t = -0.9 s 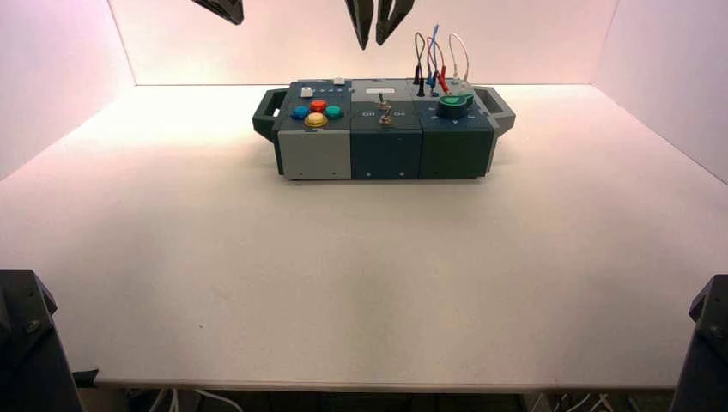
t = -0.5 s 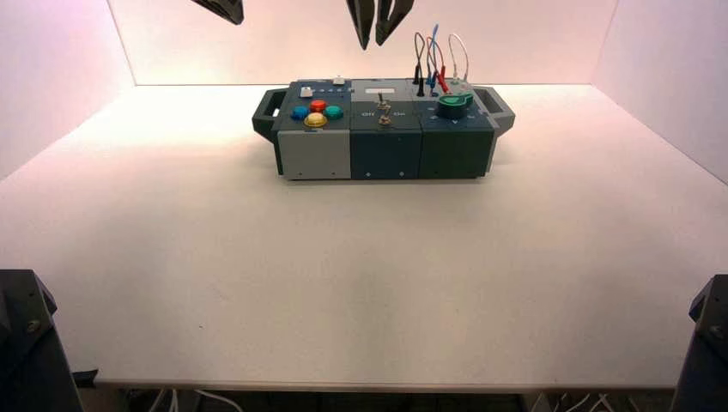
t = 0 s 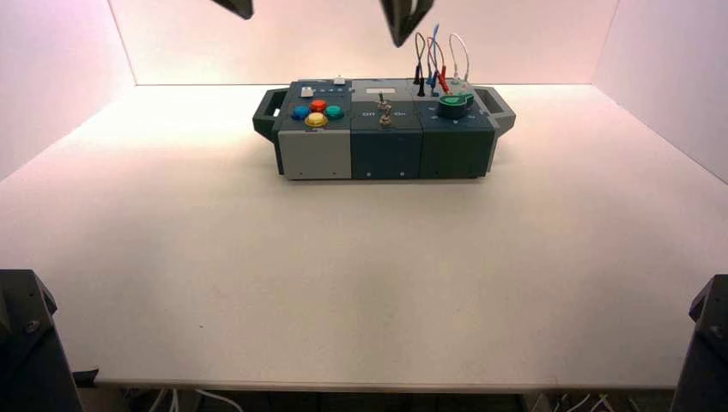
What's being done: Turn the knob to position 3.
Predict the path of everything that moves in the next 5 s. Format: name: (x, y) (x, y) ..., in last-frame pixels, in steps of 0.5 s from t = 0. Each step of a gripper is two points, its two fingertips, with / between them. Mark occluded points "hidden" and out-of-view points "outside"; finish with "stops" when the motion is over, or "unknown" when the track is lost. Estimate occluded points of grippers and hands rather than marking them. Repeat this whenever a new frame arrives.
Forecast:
robot's left gripper: outside outside outside outside (299, 2)/(299, 2) (299, 3)/(299, 3) (298, 6)/(298, 6) (298, 4)/(298, 4) (298, 4)/(298, 4) (298, 3)/(298, 3) (301, 10)/(301, 10)
robot's right gripper: (396, 24)/(397, 24) (435, 20)/(436, 20) (447, 59)/(448, 59) (462, 71)/(462, 71) (466, 74)/(466, 74) (476, 81)/(476, 81) (484, 88)/(484, 88) (482, 95)/(483, 94) (491, 89)/(491, 89) (497, 76)/(497, 76) (491, 63)/(491, 63)

